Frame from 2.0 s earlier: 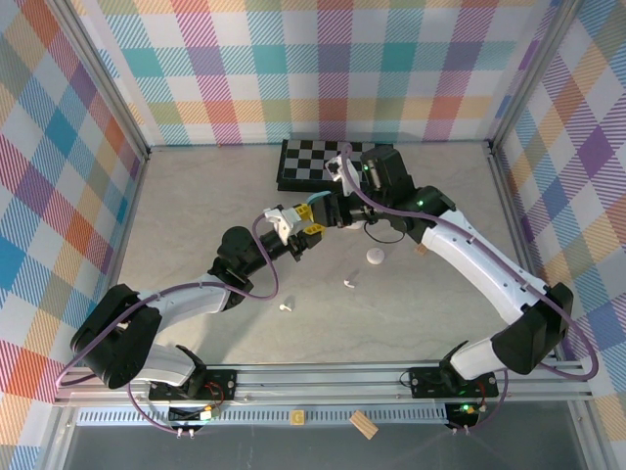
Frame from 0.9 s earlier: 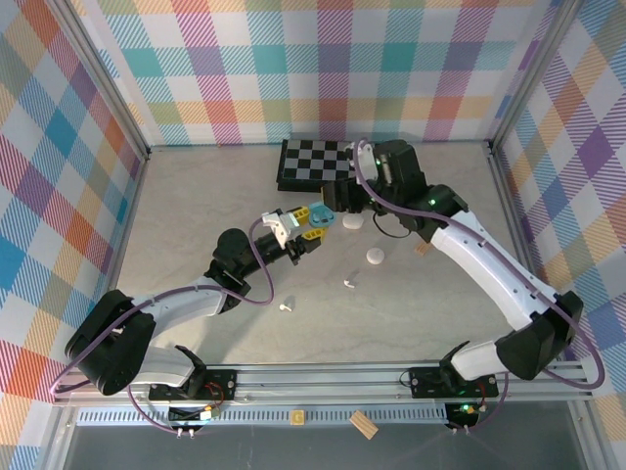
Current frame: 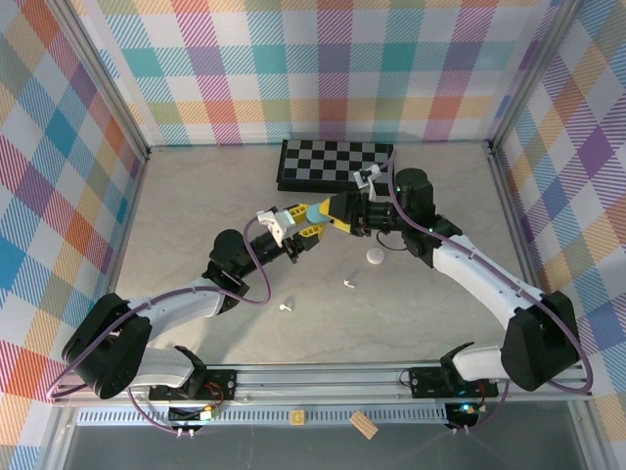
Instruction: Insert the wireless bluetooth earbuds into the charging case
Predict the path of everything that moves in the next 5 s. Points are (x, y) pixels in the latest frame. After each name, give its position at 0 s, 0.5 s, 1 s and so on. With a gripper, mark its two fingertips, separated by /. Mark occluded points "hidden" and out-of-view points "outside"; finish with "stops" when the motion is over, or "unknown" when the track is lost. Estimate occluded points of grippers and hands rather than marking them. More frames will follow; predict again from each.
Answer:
blue charging case: (319, 212) (319, 212) (321, 216) (320, 223) (319, 226) (327, 227) stops
round white charging case: (376, 256) (376, 256) (376, 256) (376, 256) (376, 256) (376, 256) (376, 256) (376, 256) (375, 244) (368, 225) (359, 210)
robot's left gripper: (316, 211)/(324, 223) (314, 208)/(326, 225) (302, 213)/(324, 246) (288, 234)/(312, 262) (286, 234)/(311, 259) (285, 233)/(310, 259) (292, 234)/(316, 258) (292, 233)/(316, 258) (293, 231)/(317, 257) (307, 221)/(333, 244) (335, 206)/(360, 223)
robot's right gripper: (320, 210)/(326, 218) (320, 210)/(322, 214) (327, 212)/(332, 215) (320, 223)/(326, 225) (316, 220)/(326, 222) (342, 208)/(361, 211) (368, 240)/(394, 239) (364, 256)/(387, 253) (368, 253)/(383, 251) (363, 214)/(375, 220) (357, 200)/(364, 210)

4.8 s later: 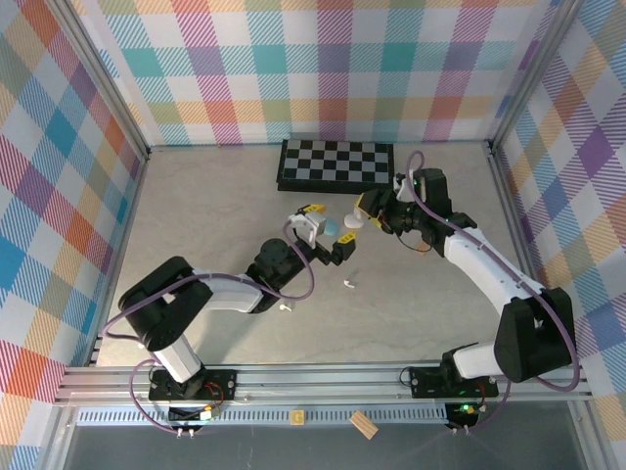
round white charging case: (360, 212) (357, 207) (358, 212) (361, 215) (343, 223) (336, 250) (335, 248) (334, 245) (331, 240) (329, 234) (325, 241)
robot's left gripper: (326, 209)/(354, 231) (345, 203)/(365, 217) (357, 209)/(365, 216) (361, 217)/(366, 222) (341, 228)/(343, 233) (335, 253)/(336, 259) (335, 252)/(335, 259) (331, 237)/(334, 257) (334, 235)/(337, 248) (336, 241)/(337, 246) (332, 247)/(333, 252)
robot's right gripper: (358, 204)/(366, 214) (356, 196)/(362, 206) (355, 200)/(361, 210) (355, 201)/(367, 214) (359, 227)/(373, 207) (345, 255)/(345, 234) (337, 254)/(336, 244) (336, 246)/(336, 240) (332, 239)/(332, 233) (332, 239)/(333, 226) (330, 219)/(342, 198)

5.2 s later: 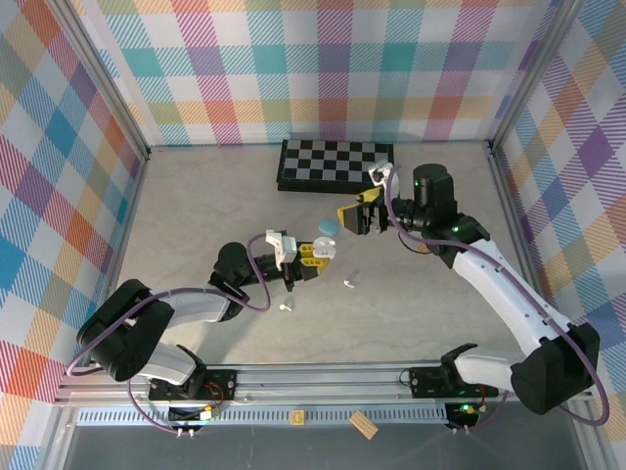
round white charging case: (324, 248) (309, 263) (302, 273) (298, 278) (298, 279) (298, 279) (300, 270) (304, 255) (306, 244) (304, 241) (303, 239)
white earbud: (349, 284) (349, 284) (349, 284) (349, 284) (349, 284) (346, 278) (336, 267) (321, 253) (311, 243) stops
robot's left gripper: (327, 253)/(328, 258) (312, 268)/(313, 274) (301, 280)/(302, 286) (300, 283)/(301, 288) (299, 284)/(301, 290) (299, 285)/(301, 291) (298, 275)/(301, 280) (308, 256)/(311, 261) (309, 250)/(312, 254) (307, 245)/(310, 249) (306, 244)/(310, 248)
robot's right gripper: (340, 212)/(356, 199) (346, 256)/(369, 246) (344, 277)/(357, 263) (345, 288)/(352, 278) (345, 289)/(350, 281) (344, 287)/(348, 282) (340, 248)/(345, 244) (317, 236)/(321, 234) (311, 237)/(315, 235) stops

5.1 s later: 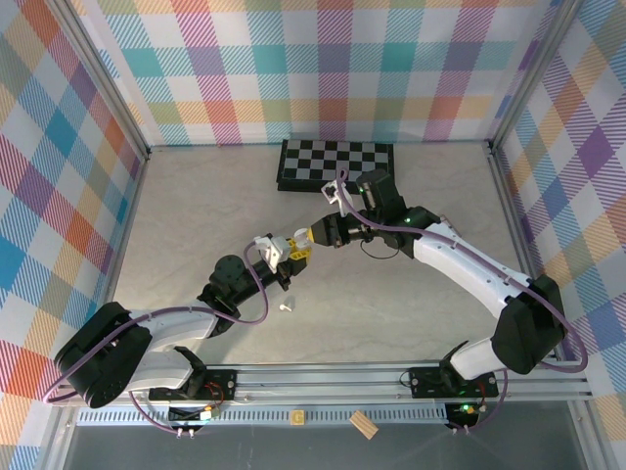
round white charging case: (303, 239) (302, 237) (302, 235) (302, 235) (273, 226) (232, 213) (215, 209) (206, 206) (197, 204) (197, 204) (215, 204)
white earbud: (306, 241) (305, 240) (305, 239) (304, 239) (276, 229) hidden hidden hidden hidden hidden hidden
robot's left gripper: (306, 244)/(310, 248) (306, 242)/(310, 246) (306, 241)/(310, 246) (307, 240)/(310, 245) (280, 231)/(284, 234) (233, 218)/(238, 219) (206, 208)/(211, 208) (198, 208)/(203, 207) (199, 207)/(204, 207) (201, 207)/(206, 207) (211, 207)/(216, 208)
robot's right gripper: (308, 235)/(312, 233) (310, 234)/(314, 232) (310, 233)/(320, 230) (311, 236)/(324, 232) (316, 244)/(331, 239) (291, 278)/(305, 270) (279, 300)/(288, 289) (280, 308)/(287, 299) (282, 310)/(287, 302) (283, 308)/(287, 303) (294, 281)/(299, 277)

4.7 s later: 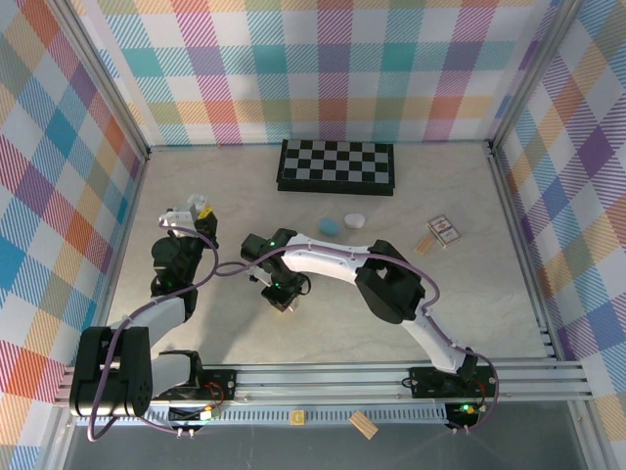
round white charging case: (198, 204) (227, 204) (278, 214) (300, 225) (303, 226) (302, 226) (302, 227) (302, 229) (303, 230) (305, 231) (304, 237)
white earbud: hidden hidden (276, 212) hidden hidden hidden hidden hidden hidden (310, 235) (309, 240)
white earbud: (289, 307) hidden hidden hidden hidden hidden hidden hidden hidden (301, 235) (300, 240)
robot's left gripper: (202, 208)/(207, 208) (232, 209)/(237, 210) (284, 222)/(287, 225) (306, 232)/(308, 237) (309, 233)/(311, 238) (309, 233)/(311, 238) (309, 234)/(311, 238) (310, 235)/(311, 239) (309, 235)/(310, 239) (309, 236)/(311, 241) (306, 242)/(307, 248)
robot's right gripper: (284, 305)/(288, 301) (301, 258)/(307, 255) (308, 224)/(314, 220) (300, 222)/(305, 219) (298, 221)/(303, 217) (298, 221)/(303, 218) (298, 223)/(303, 219) (298, 226)/(301, 222) (297, 227)/(303, 219) (306, 223)/(317, 213) (305, 218)/(324, 208)

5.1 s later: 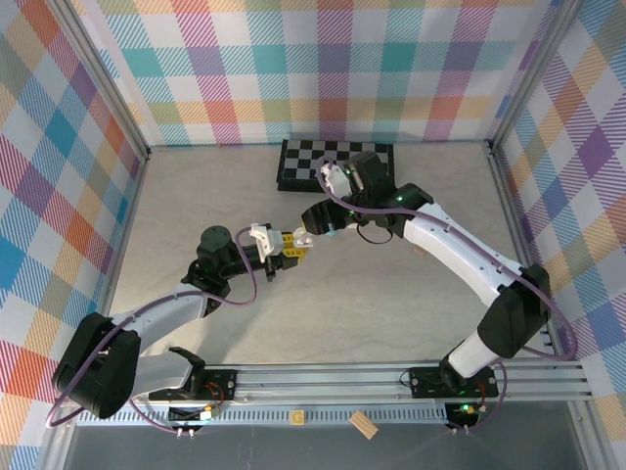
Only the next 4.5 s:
round white charging case: (303, 238) (305, 242) (306, 246) (307, 249) (315, 243) (332, 243) (333, 257) (335, 262) stops
robot's left gripper: (306, 243)/(307, 249) (306, 245)/(308, 250) (309, 248)/(310, 254) (310, 254)/(311, 260) (300, 237)/(310, 274) (293, 247)/(310, 278) (295, 249)/(311, 279) (262, 229)/(290, 251) (207, 235)/(241, 239) (202, 224)/(235, 223)
robot's right gripper: (304, 222)/(323, 212) (310, 232)/(324, 220) (316, 254)/(321, 226) (311, 257)/(311, 247) (319, 243)/(322, 236) (335, 244)/(340, 244) (331, 259)/(336, 261) (338, 244)/(364, 246) (406, 224)/(439, 224) (412, 232)/(443, 233)

